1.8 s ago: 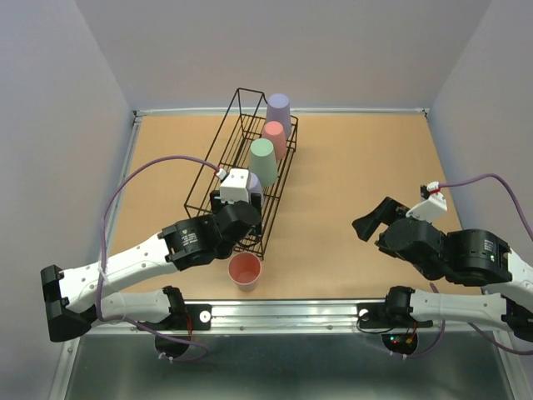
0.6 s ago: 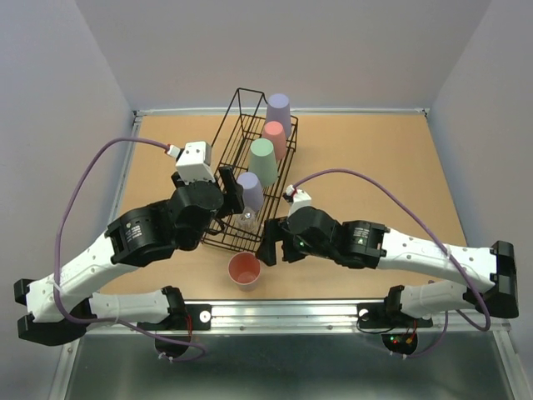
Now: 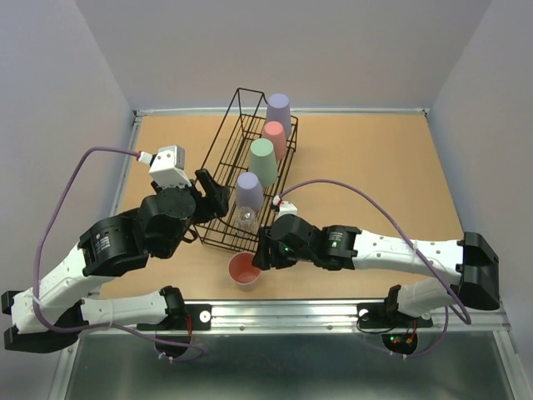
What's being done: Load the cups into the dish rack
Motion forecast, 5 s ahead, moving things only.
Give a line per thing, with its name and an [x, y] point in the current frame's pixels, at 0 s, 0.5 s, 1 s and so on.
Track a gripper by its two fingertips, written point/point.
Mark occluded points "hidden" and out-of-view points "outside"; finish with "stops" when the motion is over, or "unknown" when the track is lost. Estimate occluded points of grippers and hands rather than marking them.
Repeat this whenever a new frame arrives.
large pink cup: [245, 271] [242, 272] [239, 284] [250, 234] [271, 192] [286, 172] [280, 180] [275, 183] [260, 176] [234, 173] [217, 175]
left gripper: [156, 183]/[202, 171] [143, 188]/[187, 175] [148, 187]/[172, 174] [188, 179]/[198, 172] [222, 181]/[226, 174] [240, 179]/[241, 170] [248, 176]/[238, 168] [251, 173]/[235, 168] [241, 161]/[227, 159] [200, 155]/[206, 145] [168, 147]/[203, 132]
right gripper: [254, 265]/[266, 268] [252, 271]/[260, 275] [252, 275]/[260, 281] [273, 229]/[281, 234] [298, 195]/[302, 203] [314, 179]/[315, 189] [309, 183]/[309, 194] [304, 186]/[304, 199] [302, 195]/[302, 203] [306, 211]/[306, 215] [313, 223]/[313, 227]

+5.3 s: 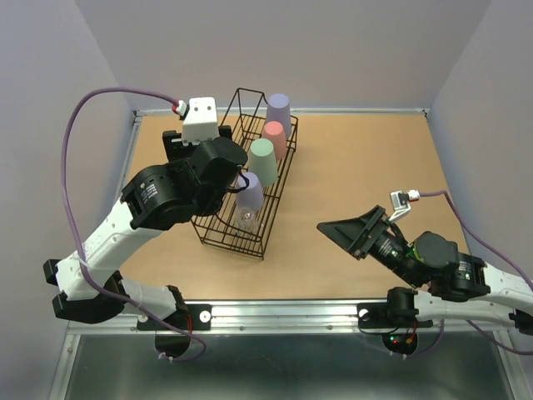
left gripper: [169, 133]/[226, 127] [187, 139]/[243, 142] [195, 144]/[249, 149] [202, 149]/[253, 157] [199, 151]/[256, 157] [200, 152]/[258, 159] [199, 151]/[259, 158] [188, 147]/[250, 151] [146, 134]/[213, 128] [87, 124]/[153, 101] [68, 145]/[126, 113]
right gripper: [317, 224]/[317, 228] [324, 225]/[323, 229] [329, 226]/[330, 233] [335, 227]/[338, 237] [338, 227]/[341, 237] [340, 228]/[343, 238] [341, 228]/[344, 239] [342, 228]/[345, 239] [340, 223]/[353, 241] [340, 205]/[364, 224] [371, 184]/[392, 193]

